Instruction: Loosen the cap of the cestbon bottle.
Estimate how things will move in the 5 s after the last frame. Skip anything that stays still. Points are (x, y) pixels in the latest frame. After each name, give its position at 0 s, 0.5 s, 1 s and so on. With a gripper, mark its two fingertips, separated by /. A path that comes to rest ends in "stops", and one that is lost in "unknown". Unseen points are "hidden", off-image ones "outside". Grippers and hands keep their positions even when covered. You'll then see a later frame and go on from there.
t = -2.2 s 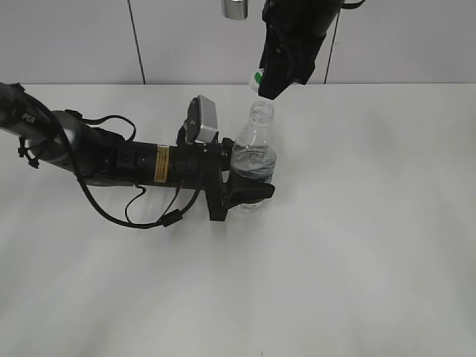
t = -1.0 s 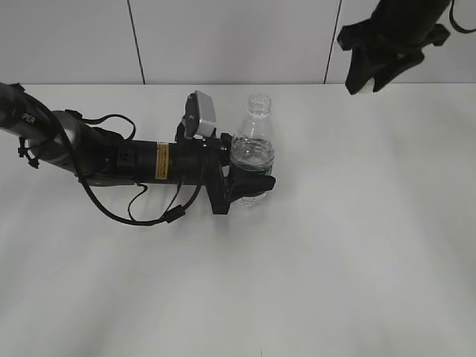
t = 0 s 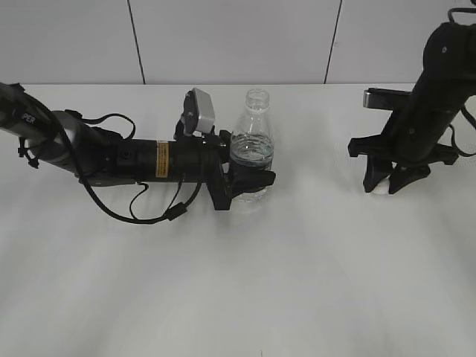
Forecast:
white and green bottle cap: (379, 186) (375, 186) (370, 187) stops
robot's left gripper: (269, 158)/(275, 176) (269, 158)/(275, 176) (269, 157)/(275, 176) (265, 159)/(272, 177) (265, 158)/(272, 175) (262, 152)/(274, 172) (261, 139)/(270, 157) (267, 104)/(275, 123) (250, 47)/(262, 61) (155, 17)/(181, 12) (104, 31)/(130, 22)
robot's right gripper: (368, 191)/(386, 192) (364, 193)/(383, 194) (358, 193)/(390, 194) (368, 130)/(401, 130) (370, 119)/(403, 119) (371, 119)/(404, 119) (376, 124)/(410, 124) (378, 96)/(412, 96) (382, 73)/(418, 74) (393, 30)/(432, 31) (421, 61)/(465, 63)

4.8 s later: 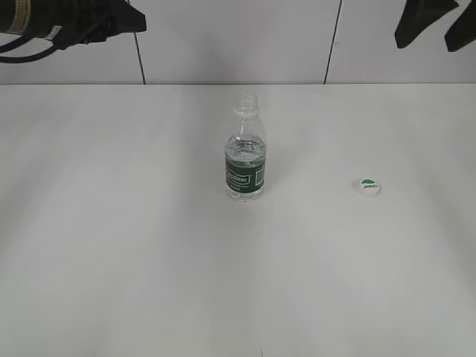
robot's left gripper: (116, 31)/(143, 24) (101, 32)/(125, 23) (108, 35)/(130, 24) (104, 19)/(127, 6) (102, 8)/outside (102, 7)/outside (102, 7)/outside outside (35, 21)/(75, 21) outside/(34, 100) outside
robot's right gripper: (402, 46)/(444, 47) outside outside outside stops

